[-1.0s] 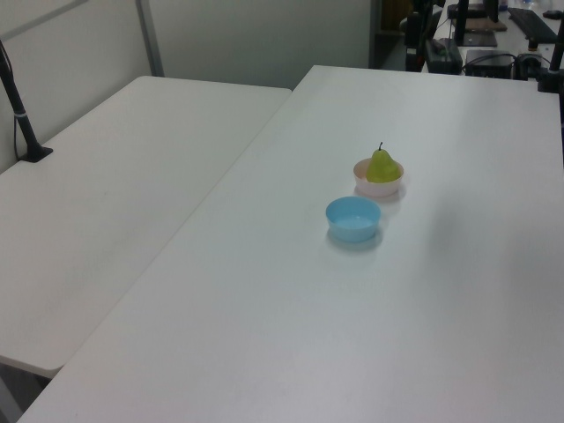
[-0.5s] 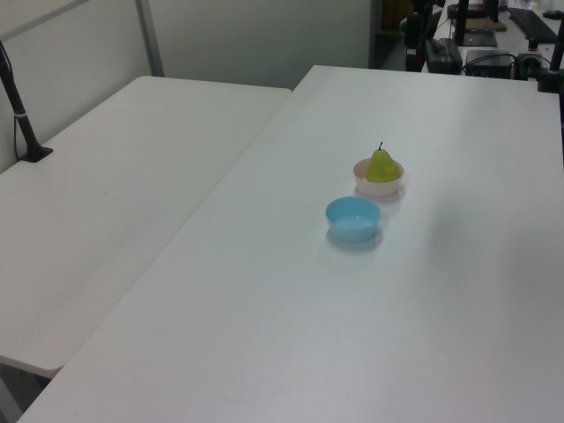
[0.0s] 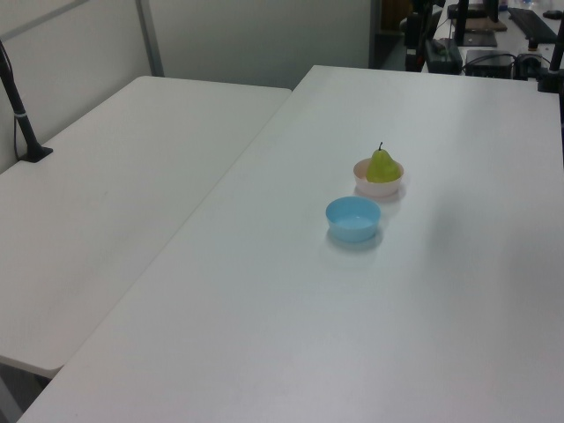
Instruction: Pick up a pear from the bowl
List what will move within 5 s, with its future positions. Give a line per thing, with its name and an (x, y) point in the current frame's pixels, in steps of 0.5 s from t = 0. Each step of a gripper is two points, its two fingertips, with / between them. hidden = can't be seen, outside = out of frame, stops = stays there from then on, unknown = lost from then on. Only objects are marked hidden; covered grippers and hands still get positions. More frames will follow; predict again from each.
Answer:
green pear: (382, 168) (382, 168) (382, 168) (382, 168) (382, 168) (382, 168) (376, 129) (381, 102) (393, 80) (399, 87) (397, 110)
gripper: (419, 51)/(411, 66) (416, 59)/(419, 75) (394, 114)/(396, 133) (386, 139)/(388, 159) (383, 154)/(385, 174) (382, 163)/(382, 176) (378, 121)/(377, 134) (384, 87)/(383, 98) (395, 72)/(393, 82) (403, 80)/(402, 90) (402, 105)/(401, 115)

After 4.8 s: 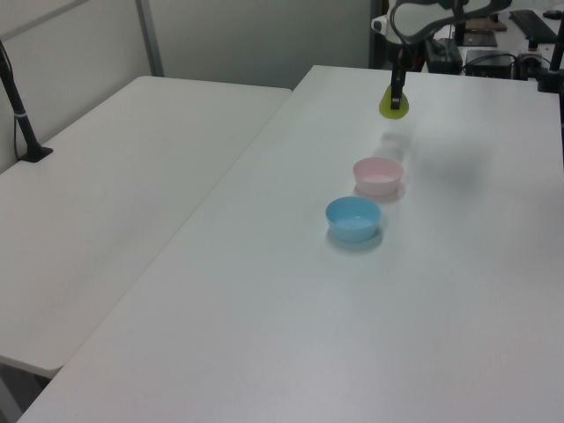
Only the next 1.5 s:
green pear: (394, 104) (402, 118) stops
gripper: (397, 98)/(395, 108) (404, 113)/(404, 123) (400, 88)/(399, 104) (410, 39)/(403, 54)

